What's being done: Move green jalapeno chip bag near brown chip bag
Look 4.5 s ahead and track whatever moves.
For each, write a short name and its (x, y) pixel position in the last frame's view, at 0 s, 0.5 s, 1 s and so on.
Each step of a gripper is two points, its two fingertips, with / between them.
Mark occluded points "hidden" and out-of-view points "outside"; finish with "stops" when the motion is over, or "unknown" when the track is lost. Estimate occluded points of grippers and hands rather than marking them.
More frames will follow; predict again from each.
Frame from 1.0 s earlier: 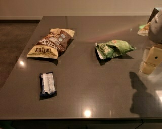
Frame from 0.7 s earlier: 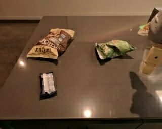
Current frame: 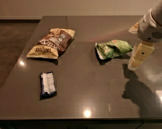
green jalapeno chip bag: (114, 49) (114, 49) (114, 50) (114, 49) (112, 48) (110, 47) (100, 44) (86, 42) (74, 44) (75, 44)
robot gripper: (130, 69)/(129, 31) (122, 64)/(122, 31) (117, 61)/(117, 32) (113, 59)/(112, 33) (109, 54)/(109, 36) (105, 49)/(105, 39) (95, 44)/(94, 38) (83, 42)/(81, 36) (71, 43)/(69, 37) (71, 44)/(69, 37)

